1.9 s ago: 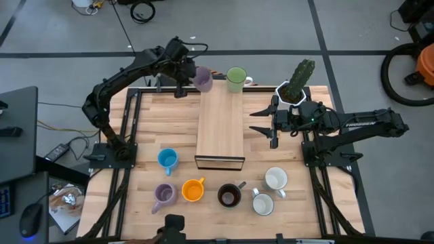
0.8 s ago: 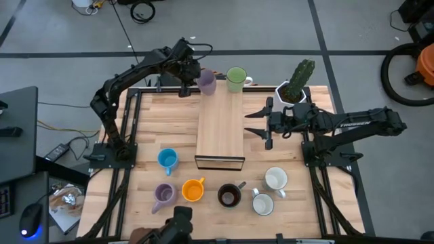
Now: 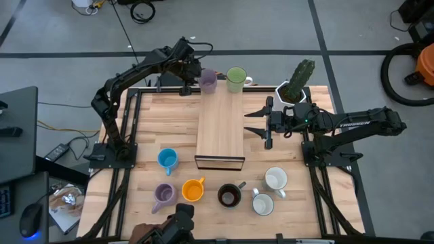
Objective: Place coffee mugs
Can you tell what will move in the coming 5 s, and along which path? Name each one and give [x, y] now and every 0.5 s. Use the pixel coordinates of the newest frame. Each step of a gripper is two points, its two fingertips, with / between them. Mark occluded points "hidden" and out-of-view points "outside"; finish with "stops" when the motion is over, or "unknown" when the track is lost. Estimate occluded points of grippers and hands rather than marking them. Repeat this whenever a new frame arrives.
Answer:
robot's left gripper: [198, 81]/[197, 83] [198, 78]/[198, 84] [198, 74]/[198, 82] [197, 71]/[197, 80] [191, 68]/[192, 76] [183, 89]/[184, 96] [179, 126]/[180, 132] [173, 147]/[175, 153] [164, 163]/[166, 168] [157, 154]/[162, 158] [158, 151]/[162, 154]

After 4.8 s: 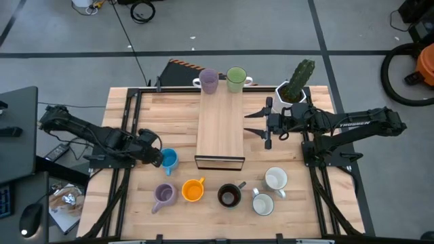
robot's left gripper: [157, 151]/[162, 154] [157, 152]/[162, 156] [160, 153]/[163, 156] [168, 149]/[168, 151] [171, 147]/[171, 149] [171, 144]/[173, 151] [172, 140]/[175, 148] [166, 159]/[170, 165] [153, 173]/[159, 176] [154, 167]/[161, 170] [156, 165]/[163, 169]

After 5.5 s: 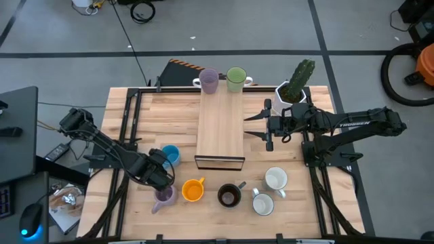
blue mug: [170, 157] [170, 157] [170, 156] [170, 156] [170, 158] [171, 157] [174, 145] [178, 133] [182, 122] [193, 107] [202, 99]
robot's left gripper: [156, 170]/[162, 174] [160, 167]/[166, 171] [163, 167]/[168, 171] [163, 165]/[165, 167] [161, 164]/[162, 166] [159, 163]/[160, 165] [162, 154]/[162, 156] [165, 133]/[165, 136] [173, 121]/[173, 124] [185, 105]/[185, 108] [194, 102]/[194, 105]
robot's right gripper: [244, 132]/[243, 121] [244, 132]/[243, 121] [244, 131]/[243, 121] [244, 131]/[243, 121] [243, 131]/[243, 121] [239, 132]/[240, 123] [243, 136]/[244, 126] [248, 137]/[248, 128] [249, 137]/[250, 127] [246, 134]/[247, 124] [247, 133]/[247, 123]

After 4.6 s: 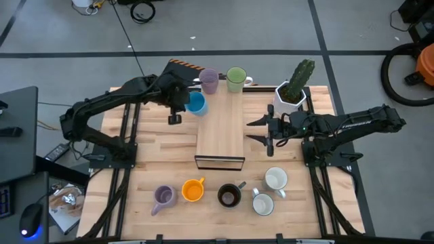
blue mug: [195, 104] [203, 98] [205, 99] [206, 100] stops
robot's left gripper: [188, 105]/[188, 107] [196, 100]/[196, 102] [199, 101]/[199, 103] [197, 99]/[197, 101] [198, 99]/[198, 101] [199, 98]/[199, 103] [198, 97]/[198, 102] [196, 93]/[196, 99] [191, 96]/[191, 103] [186, 112]/[187, 118] [192, 133]/[193, 139]
robot's right gripper: [246, 135]/[246, 126] [247, 131]/[248, 122] [248, 133]/[248, 124] [248, 133]/[248, 124] [248, 133]/[248, 124] [248, 133]/[248, 124] [248, 132]/[248, 124] [247, 132]/[247, 123] [247, 132]/[247, 123] [238, 132]/[238, 123] [227, 127]/[228, 119]

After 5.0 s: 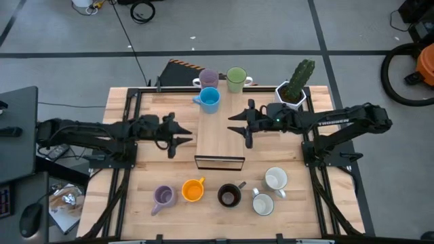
robot's left gripper: [192, 133]/[193, 139] [191, 136]/[191, 141] [190, 125]/[192, 131] [191, 126]/[193, 131] [192, 128]/[193, 133] [189, 133]/[190, 139] [186, 142]/[185, 148] stops
robot's right gripper: [227, 127]/[228, 119] [217, 118]/[218, 111] [212, 117]/[214, 111] [211, 115]/[213, 108] [212, 120]/[213, 113] [229, 128]/[230, 121] [245, 145]/[246, 137] [248, 163]/[248, 155] [255, 179]/[256, 171] [263, 181]/[263, 173] [271, 182]/[273, 174]

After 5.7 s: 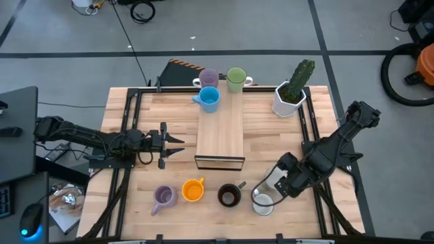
plain white mug: [275, 180] [275, 180] [275, 180] [274, 179] [274, 177] [272, 171] [269, 163] [264, 153] [263, 148] [263, 143] [262, 138]
robot's right gripper: [286, 185]/[294, 178] [284, 197]/[292, 190] [279, 198]/[286, 192] [280, 195]/[285, 191] [283, 189]/[284, 187] [284, 183]/[285, 181] [280, 169]/[281, 168] [276, 159]/[277, 158] [274, 153]/[275, 151] [276, 149]/[276, 147] [274, 142]/[274, 141]

